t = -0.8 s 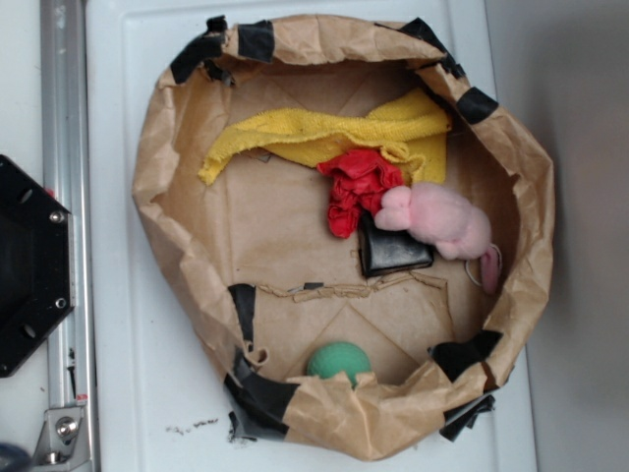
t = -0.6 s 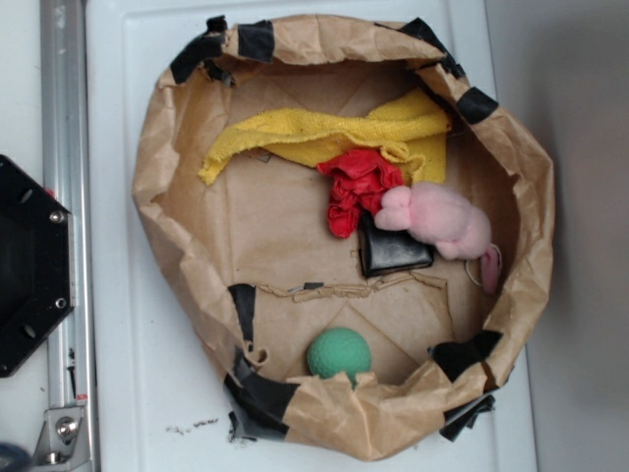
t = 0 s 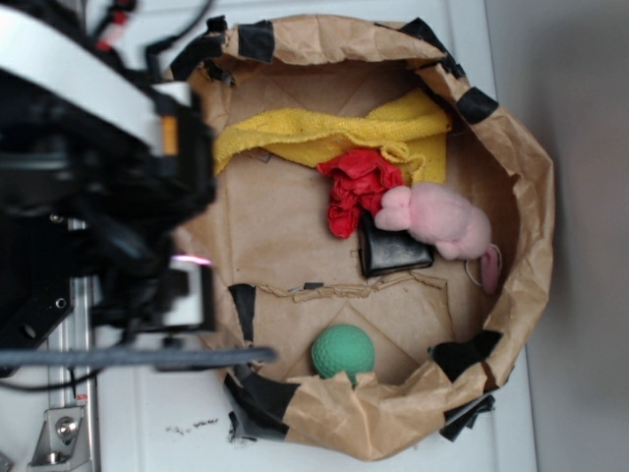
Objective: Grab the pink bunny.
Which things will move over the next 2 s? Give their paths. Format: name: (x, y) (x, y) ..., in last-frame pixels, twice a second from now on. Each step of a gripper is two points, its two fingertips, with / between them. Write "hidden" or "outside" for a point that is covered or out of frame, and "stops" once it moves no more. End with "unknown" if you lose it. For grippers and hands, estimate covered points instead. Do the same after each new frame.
pink plush bunny: (438, 223) (438, 223) (438, 223) (422, 232) (395, 247)
black wallet: (395, 244) (395, 244) (395, 244) (377, 244) (346, 244)
robot's right gripper: (180, 147)/(184, 275) (343, 164)/(338, 267) (420, 163)/(412, 255) (478, 184)/(470, 255) (428, 205)/(419, 267)

